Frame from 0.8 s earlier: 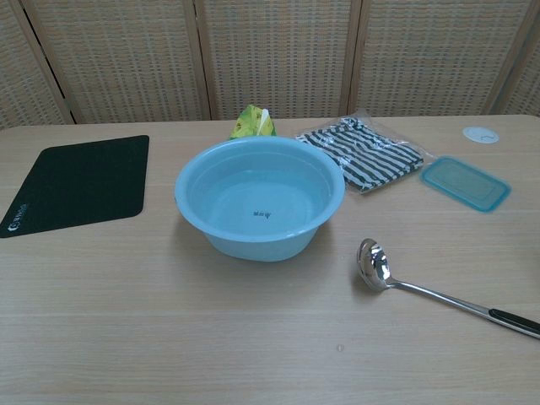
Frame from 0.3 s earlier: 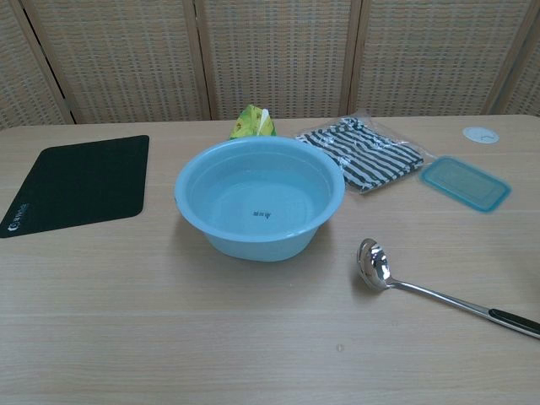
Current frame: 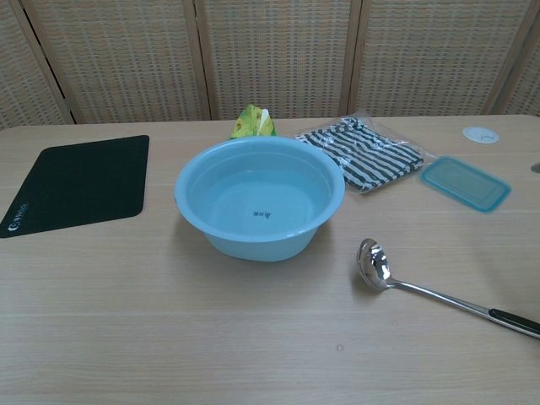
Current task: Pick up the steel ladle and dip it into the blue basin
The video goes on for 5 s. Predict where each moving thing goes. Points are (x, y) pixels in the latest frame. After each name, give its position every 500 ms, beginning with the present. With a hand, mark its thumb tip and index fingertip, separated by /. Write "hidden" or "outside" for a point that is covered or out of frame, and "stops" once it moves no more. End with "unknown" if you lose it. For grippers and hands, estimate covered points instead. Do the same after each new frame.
steel ladle with black handle: (447, 299) (447, 299) (447, 291) (447, 285) (447, 284) (447, 284) (447, 284) (447, 286) (447, 285) (478, 265) (491, 218)
five-fingered robot hand: (538, 253)/(532, 169) (523, 332)/(472, 256) (523, 314)/(484, 240) (521, 302)/(493, 234) (508, 305)/(490, 268) (493, 298)/(486, 274) (490, 299)/(486, 281) (491, 299)/(489, 285) (498, 289)/(494, 278) (533, 266)/(532, 255) (538, 209)/(538, 197)

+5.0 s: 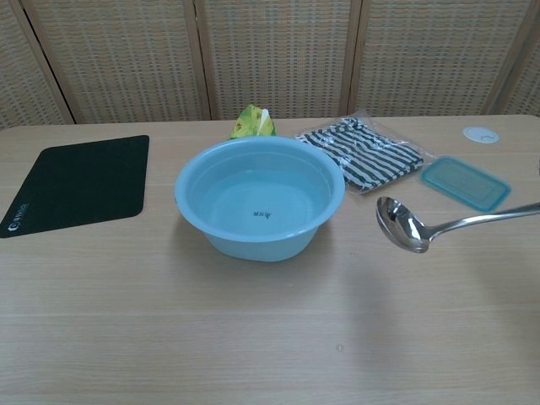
steel ladle with black handle: (491, 218) (418, 149) (350, 138) (309, 148) (316, 157) (322, 167) (319, 193) (341, 186) (348, 166) (345, 142) (344, 127)
five-fingered robot hand: (538, 209)/(538, 197) (468, 137)/(463, 125) (392, 125)/(389, 114) (347, 131)/(343, 121) (345, 133)/(339, 124) (349, 148)/(342, 139) (359, 175)/(352, 164) (383, 168)/(375, 156) (388, 137)/(381, 125) (382, 119)/(376, 108) (380, 106)/(374, 95)

